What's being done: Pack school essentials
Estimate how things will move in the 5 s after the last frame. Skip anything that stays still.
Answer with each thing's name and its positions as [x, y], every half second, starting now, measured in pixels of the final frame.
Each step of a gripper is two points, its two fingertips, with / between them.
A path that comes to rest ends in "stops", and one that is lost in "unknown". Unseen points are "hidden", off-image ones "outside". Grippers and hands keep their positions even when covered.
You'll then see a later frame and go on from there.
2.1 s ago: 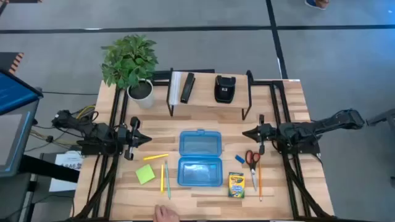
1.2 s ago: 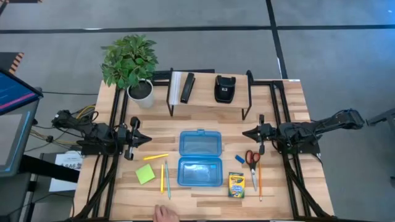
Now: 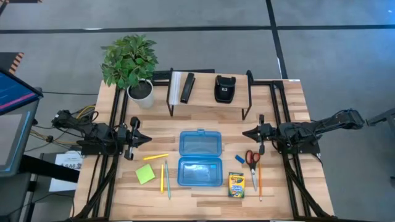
blue eraser: [239, 159] [239, 159] [239, 159] [239, 159] [239, 159] [239, 159] hidden hidden hidden [230, 157] [214, 165]
robot's right gripper: [242, 134]/[242, 133] [242, 134]/[242, 133] [242, 132]/[242, 131] [243, 125]/[243, 124] [243, 143]/[244, 141] [240, 155]/[243, 147] [238, 162]/[241, 154] [240, 164]/[242, 156] [241, 160]/[242, 158] [235, 158]/[235, 156] [214, 166]/[214, 164]

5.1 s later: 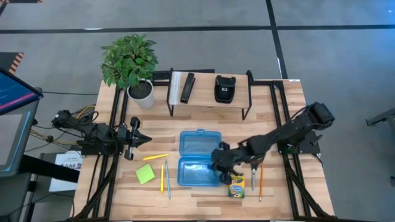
robot's right gripper: [212, 169]/[212, 167] [213, 172]/[213, 168] [215, 172]/[216, 163] [219, 168]/[220, 161] [228, 165]/[229, 158] [236, 159]/[237, 153] [240, 159]/[241, 154] [245, 162]/[247, 158] [254, 162]/[258, 159] [257, 163]/[260, 159] [258, 164]/[262, 161]

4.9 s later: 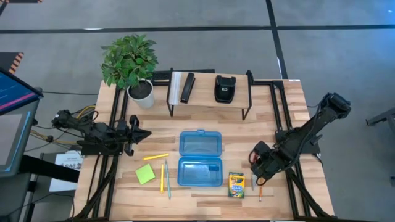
red and black scissors: [255, 170] [255, 170] [255, 170] [255, 170] [254, 170] [254, 166] [247, 161] [222, 160] [202, 161] [195, 171] [197, 173]
orange pencil: [261, 181] [261, 181] [261, 181] [261, 181] [261, 181] [273, 181] [281, 182] stops
robot's right gripper: [259, 163]/[263, 159] [258, 167]/[264, 162] [251, 168]/[260, 164] [251, 169]/[260, 165] [250, 168]/[258, 164] [252, 164]/[254, 163] [248, 163]/[251, 161] [223, 165]/[224, 161] [206, 166]/[207, 162] [200, 174]/[200, 170] [201, 177]/[201, 172]

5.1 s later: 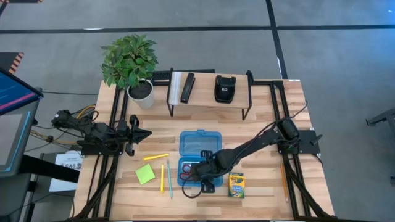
orange pencil: [284, 182] [284, 182] [284, 182] [284, 182] [284, 182] [283, 182] [279, 182] [269, 181] [257, 180] hidden hidden
robot's right gripper: [201, 178]/[201, 173] [208, 177]/[208, 167] [249, 176]/[255, 169] [270, 179]/[278, 176] [279, 182]/[285, 176] [286, 182]/[287, 179] [288, 185]/[288, 182] [275, 179]/[276, 176] [256, 171]/[259, 168] [250, 172]/[258, 166] [245, 166]/[253, 162]

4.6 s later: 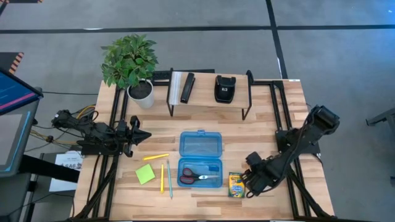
orange pencil: hidden hidden hidden [259, 178] [254, 178] [249, 179] [249, 179] [249, 179] [252, 174] [245, 166] [220, 163]
robot's right gripper: [249, 171]/[258, 166] [243, 166]/[251, 162] [244, 167]/[251, 164] [249, 165]/[250, 165] [240, 159]/[240, 159] [244, 165]/[246, 164] [249, 185]/[254, 179] [250, 185]/[254, 180] [252, 180]/[252, 179] [252, 168]/[252, 168] [218, 164]/[218, 164]

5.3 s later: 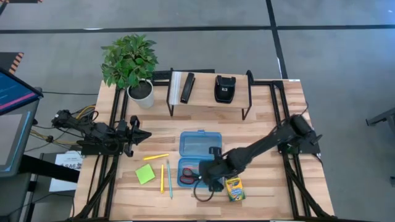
yellow pen: [156, 157] [156, 157] [156, 157] [156, 157] [156, 157] [156, 157] [156, 157] [156, 157] [164, 154] [187, 164] [199, 166]
robot's left gripper: [151, 134]/[151, 134] [151, 134]/[151, 134] [151, 134]/[151, 134] [152, 142]/[152, 142] [156, 149]/[156, 149] [157, 156]/[157, 158] [154, 156]/[154, 161] [155, 157]/[155, 158] [161, 155]/[161, 155] [187, 164]/[187, 165] [197, 165]/[197, 166]
robot's right gripper: [207, 170]/[207, 170] [209, 169]/[209, 169] [208, 170]/[207, 165] [205, 174]/[205, 169] [205, 169]/[205, 163] [210, 166]/[211, 161] [209, 167]/[210, 161] [209, 166]/[210, 160] [210, 164]/[211, 159] [215, 153]/[216, 147] [216, 154]/[217, 148]

